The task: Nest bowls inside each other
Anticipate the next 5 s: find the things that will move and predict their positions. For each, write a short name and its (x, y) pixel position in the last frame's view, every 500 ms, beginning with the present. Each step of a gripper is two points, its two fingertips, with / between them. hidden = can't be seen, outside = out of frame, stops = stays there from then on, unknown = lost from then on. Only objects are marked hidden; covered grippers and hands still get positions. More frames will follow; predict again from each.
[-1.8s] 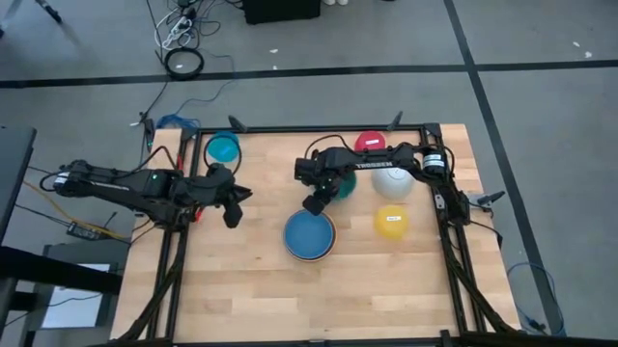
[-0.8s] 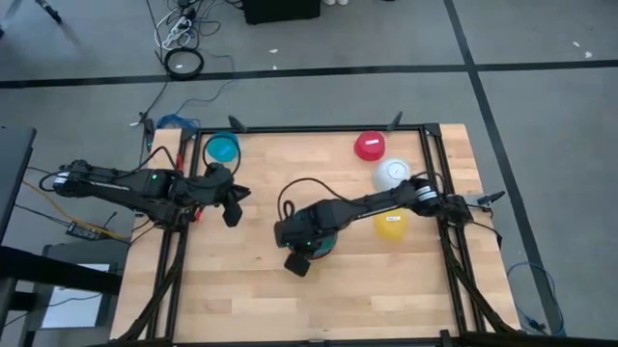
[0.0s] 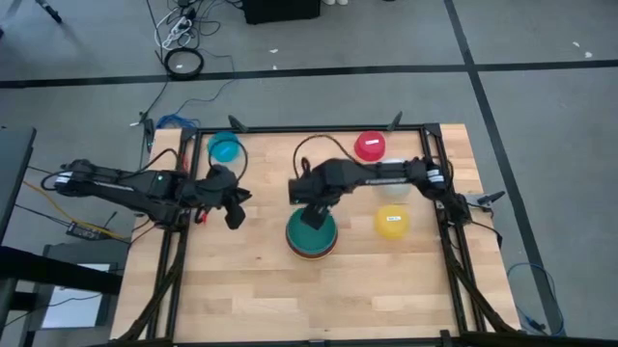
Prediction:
pale grey bowl: (393, 178) (393, 178) (393, 178) (393, 178) (393, 178) (393, 178) (369, 177) (340, 175) (333, 174) stops
robot's left gripper: (250, 192)/(252, 195) (262, 190)/(264, 195) (293, 174)/(295, 178) (326, 160)/(328, 163) (323, 149)/(326, 152) (320, 150)/(322, 153) (308, 145)/(311, 148) (313, 166)/(315, 168) (310, 165)/(312, 167) (313, 168)/(316, 170) (315, 174)/(317, 175)
robot's right gripper: (321, 205)/(329, 193) (353, 171)/(365, 162) (391, 181)/(403, 178) (408, 176)/(409, 176) (408, 166)/(408, 166) (418, 175)/(418, 175) (391, 170)/(391, 170) (360, 179)/(360, 179) (365, 175)/(365, 175) (359, 174)/(359, 174) (344, 168)/(344, 168)

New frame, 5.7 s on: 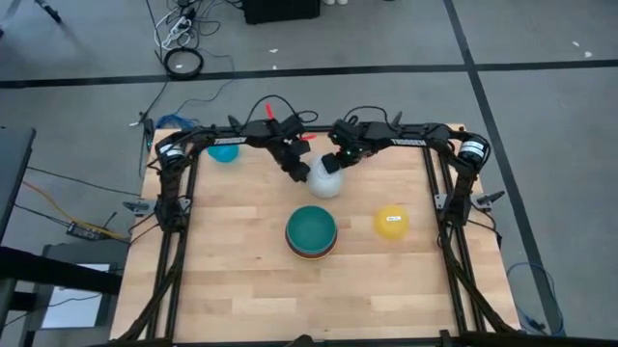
pale grey bowl: (324, 177) (318, 173) (310, 179) hidden hidden hidden (253, 165) (274, 169) (296, 170) (317, 173) (317, 173)
turquoise bowl: (223, 147) (223, 147) (223, 147) (215, 147) stops
robot's left gripper: (307, 177)/(309, 179) (298, 177)/(300, 179) (315, 158)/(316, 163) (309, 191)/(310, 196) (268, 164)/(271, 168) (243, 165)/(247, 169) (231, 155)/(234, 158) (252, 162)/(255, 164) (276, 164)/(279, 166) (298, 169)/(300, 172) (291, 167)/(292, 169)
robot's right gripper: (335, 170)/(335, 170) (329, 165)/(329, 165) (329, 195)/(329, 195) (321, 212)/(321, 212) (321, 192)/(321, 192) (319, 159)/(319, 159) (322, 152)/(322, 152) (328, 154)/(328, 154) (345, 160)/(345, 160) (349, 169)/(349, 169) (346, 169)/(346, 169)

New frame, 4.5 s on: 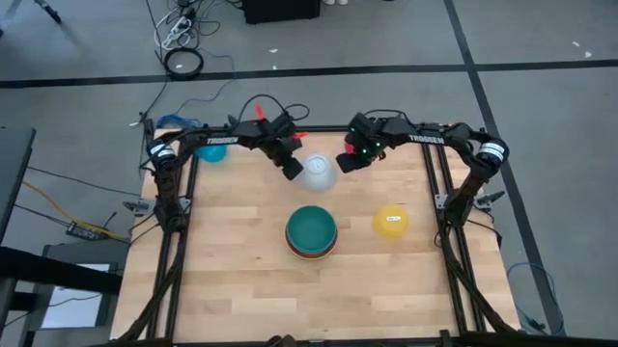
pale grey bowl: (317, 173) (317, 173) (310, 173) (312, 173) (314, 173) (316, 174) (316, 176) (316, 177) (315, 181) (314, 192) (312, 207)
robot's left gripper: (298, 169)/(300, 172) (291, 167)/(292, 169) (290, 168)/(291, 169) (297, 170)/(298, 171) (297, 177)/(298, 179) (299, 176)/(300, 178) (298, 176)/(299, 178) (298, 180)/(299, 182) (296, 186)/(297, 188) (292, 194)/(293, 196) (291, 208)/(292, 210)
robot's right gripper: (349, 169)/(349, 169) (346, 169)/(346, 169) (332, 173)/(332, 173) (327, 170)/(327, 170) (324, 170)/(324, 170) (328, 169)/(328, 169) (327, 168)/(327, 168) (327, 169)/(327, 169) (327, 174)/(327, 174) (325, 183)/(325, 183) (325, 197)/(325, 197)

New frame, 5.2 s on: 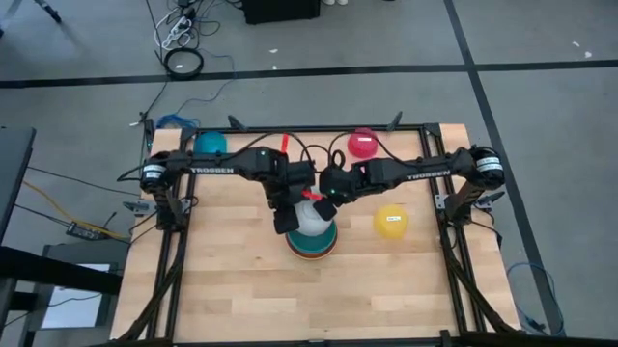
pale grey bowl: (311, 213) (309, 215) (308, 218) (306, 220) (305, 219) (307, 224) stops
robot's left gripper: (291, 213)/(292, 215) (298, 219)/(298, 221) (287, 218)/(287, 220) (283, 221)/(284, 226) (280, 217)/(281, 227) (284, 219)/(285, 229) (273, 213)/(275, 223) (278, 201)/(281, 210) (251, 166)/(257, 175) (227, 161)/(234, 167) (214, 160)/(221, 166)
robot's right gripper: (326, 202)/(326, 202) (330, 205)/(331, 205) (326, 210)/(326, 209) (323, 213)/(325, 211) (323, 215)/(326, 210) (334, 226)/(337, 221) (341, 221)/(344, 216) (325, 227)/(328, 222) (320, 235)/(323, 230) (319, 195)/(323, 191) (322, 182)/(326, 178)

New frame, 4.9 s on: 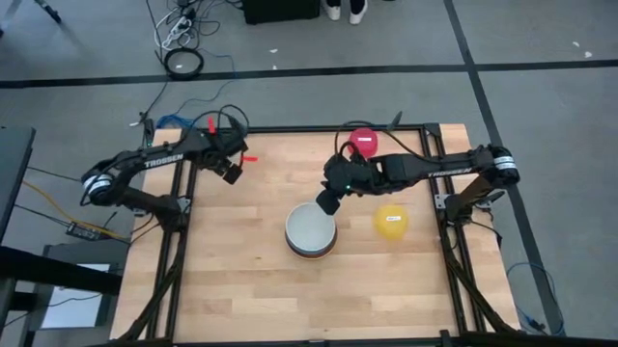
turquoise bowl: hidden hidden (215, 155) (251, 176) (295, 202) (304, 225) (313, 230) stops
robot's left gripper: (213, 159)/(220, 164) (214, 156)/(220, 161) (226, 167)/(227, 168) (261, 166)/(261, 166) (295, 220)/(295, 220) (306, 244)/(306, 245) (319, 233)/(317, 244) (311, 167)/(316, 179) (311, 136)/(317, 146) (330, 134)/(335, 138) (351, 127)/(354, 127)
robot's right gripper: (322, 183)/(325, 178) (322, 182)/(325, 177) (321, 182)/(324, 177) (336, 165)/(340, 160) (360, 162)/(364, 158) (363, 163)/(367, 159) (359, 167)/(367, 159) (362, 148)/(370, 144) (369, 135)/(378, 135) (364, 128)/(373, 129) (364, 137)/(372, 139)

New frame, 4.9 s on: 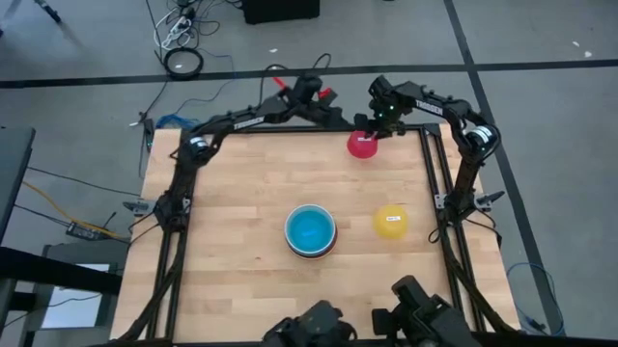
red bowl: (363, 144) (361, 151) (345, 190) (351, 159) stops
robot's left gripper: (350, 127)/(353, 127) (340, 128)/(344, 128) (330, 142)/(334, 143) (314, 145)/(317, 151) (327, 144)/(332, 147) (336, 143)/(340, 143) (343, 152)/(344, 151) (342, 152)/(342, 152) (343, 153)/(343, 153) (368, 166)/(368, 166) (370, 191)/(370, 191)
robot's right gripper: (365, 138)/(373, 139) (363, 149)/(371, 150) (349, 190)/(356, 187) (362, 151)/(368, 148) (371, 159)/(377, 159) (369, 152)/(372, 152) (367, 150)/(367, 150) (375, 158)/(375, 158) (374, 167)/(374, 167) (384, 170)/(384, 170) (405, 192)/(405, 192)

